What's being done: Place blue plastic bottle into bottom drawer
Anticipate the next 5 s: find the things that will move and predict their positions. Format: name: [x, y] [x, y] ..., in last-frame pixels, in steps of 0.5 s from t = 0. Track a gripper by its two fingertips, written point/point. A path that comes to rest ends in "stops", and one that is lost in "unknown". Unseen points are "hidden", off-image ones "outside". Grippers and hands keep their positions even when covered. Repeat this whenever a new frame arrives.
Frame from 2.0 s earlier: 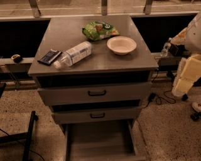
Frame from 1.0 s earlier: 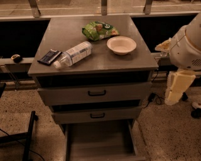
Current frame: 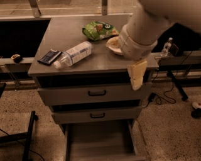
clear plastic bottle with blue label: [74, 55] [74, 55] [74, 55] [74, 55] [74, 54] [76, 53] [75, 53] [80, 48] [94, 39] [99, 48] [105, 57]
white robot gripper with yellow fingers: [106, 45]/[135, 89] [82, 46]/[116, 81] [70, 45]/[105, 76] [68, 45]/[103, 70] [68, 48]/[99, 63] [70, 48]/[89, 58] [71, 48]/[84, 57] [78, 43]/[88, 53] [93, 34]/[103, 47] [100, 42]/[108, 57] [106, 51]/[112, 67]

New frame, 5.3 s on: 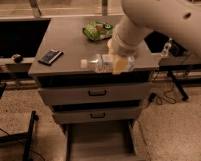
clear plastic bottle with blue label: [109, 64] [109, 91] [108, 104] [107, 108] [103, 116] [102, 124] [100, 130] [103, 131] [107, 133] [109, 139] [110, 141]
white robot gripper with yellow fingers: [111, 57]/[116, 74] [110, 86]/[111, 101] [109, 98]/[109, 114] [108, 103]/[107, 117] [104, 111]/[101, 123] [102, 119]/[100, 131] [101, 125]/[98, 137] [104, 127]/[102, 137] [108, 130]/[106, 139] [110, 134]/[109, 144] [110, 136]/[110, 147]

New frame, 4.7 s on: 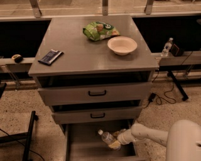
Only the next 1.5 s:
clear plastic bottle with blue label: [110, 141] [110, 141] [110, 139] [117, 137]
white robot gripper with yellow fingers: [110, 136]/[110, 146] [110, 136]/[110, 147] [111, 135]/[110, 146] [110, 133]/[110, 151]

